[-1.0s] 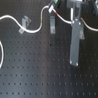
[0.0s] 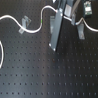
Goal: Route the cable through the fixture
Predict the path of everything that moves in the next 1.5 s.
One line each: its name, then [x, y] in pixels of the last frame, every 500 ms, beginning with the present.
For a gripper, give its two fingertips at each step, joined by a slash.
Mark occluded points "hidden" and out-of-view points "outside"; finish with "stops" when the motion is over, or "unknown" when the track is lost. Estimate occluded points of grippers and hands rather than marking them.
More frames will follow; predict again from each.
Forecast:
white cable: [44, 8] [44, 8] [43, 7] [43, 6]
robot gripper: [73, 25]/[74, 23] [72, 25]/[73, 23] [70, 25]/[72, 23] [69, 24]/[70, 22]

